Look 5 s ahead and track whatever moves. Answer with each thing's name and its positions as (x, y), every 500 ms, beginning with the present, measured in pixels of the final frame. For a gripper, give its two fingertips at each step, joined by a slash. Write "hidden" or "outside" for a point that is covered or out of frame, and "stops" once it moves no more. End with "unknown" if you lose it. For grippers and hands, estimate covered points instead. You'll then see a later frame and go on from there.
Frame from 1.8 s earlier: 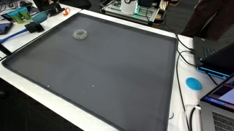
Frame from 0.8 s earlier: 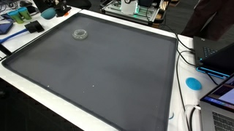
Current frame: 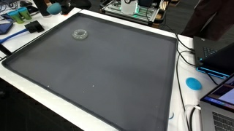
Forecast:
teal measuring scoop with black grip: (56, 9) (60, 9) (64, 12) (69, 12) (71, 11) (72, 10) (72, 9) (69, 3) hidden hidden hidden
gripper: (67, 12)/(72, 7) (70, 13)/(75, 8) (73, 15)/(78, 11) (76, 15)/(82, 12) (76, 15)/(83, 11) (76, 14)/(83, 11) (74, 11)/(82, 8) (68, 2)/(77, 1) outside outside outside

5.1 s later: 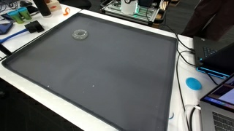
teal measuring scoop with black grip: hidden (72, 2) (79, 17) (80, 25) (79, 29) stops
gripper: outside outside (70, 11)/(78, 8) (72, 20)/(79, 17) (71, 23)/(77, 21) (70, 23)/(77, 21) (70, 22)/(77, 20) (70, 23)/(77, 21) stops

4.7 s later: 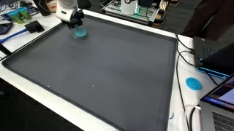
teal measuring scoop with black grip: (79, 30) (79, 30) (79, 31) (78, 30) (78, 29) (78, 27) (78, 22) (78, 17) (80, 15) (84, 17) (87, 21)
gripper: (70, 24)/(77, 22) (70, 24)/(77, 22) (70, 24)/(76, 22) (69, 24)/(75, 21) (68, 24)/(74, 21) (68, 23)/(74, 20) (68, 18)/(75, 16) (69, 12)/(77, 10) (72, 8)/(81, 8) (75, 7)/(85, 9) (81, 11)/(91, 14)

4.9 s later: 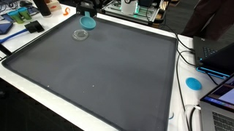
teal measuring scoop with black grip: (87, 20) (87, 26) (87, 31) (85, 33) (81, 33) (77, 32) (71, 30) (61, 29) (52, 25) (45, 21) (47, 16)
gripper: (80, 10)/(90, 13) (82, 17)/(92, 19) (82, 21)/(91, 23) (80, 23)/(89, 25) (77, 22)/(86, 25) (74, 21)/(84, 24) (69, 20)/(80, 22) (62, 21)/(72, 22) (55, 19)/(64, 20) (55, 17)/(63, 16) (57, 15)/(64, 13)

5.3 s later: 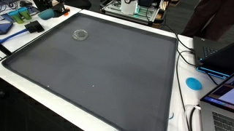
teal measuring scoop with black grip: (48, 14) (51, 12) (56, 13) (61, 14) (64, 13) (66, 14) (68, 15) (70, 16) (72, 19) (72, 20) (73, 22)
gripper: (59, 15)/(65, 12) (62, 15)/(67, 11) (64, 16)/(70, 12) (67, 17)/(73, 13) (70, 18)/(75, 14) (71, 18)/(77, 14) (72, 19)/(78, 16) (73, 20)/(80, 17) (74, 22)/(81, 20) (75, 22)/(82, 21) (75, 22)/(83, 22)

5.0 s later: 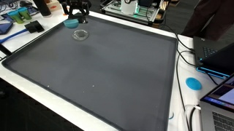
teal measuring scoop with black grip: (73, 22) (74, 22) (76, 21) (76, 20) (74, 17) (72, 13) hidden hidden hidden hidden (63, 0)
gripper: (75, 22)/(83, 22) (76, 21)/(85, 22) (78, 19)/(86, 20) (78, 15)/(86, 17) (76, 12)/(85, 14) (73, 6)/(83, 8) outside outside outside outside outside

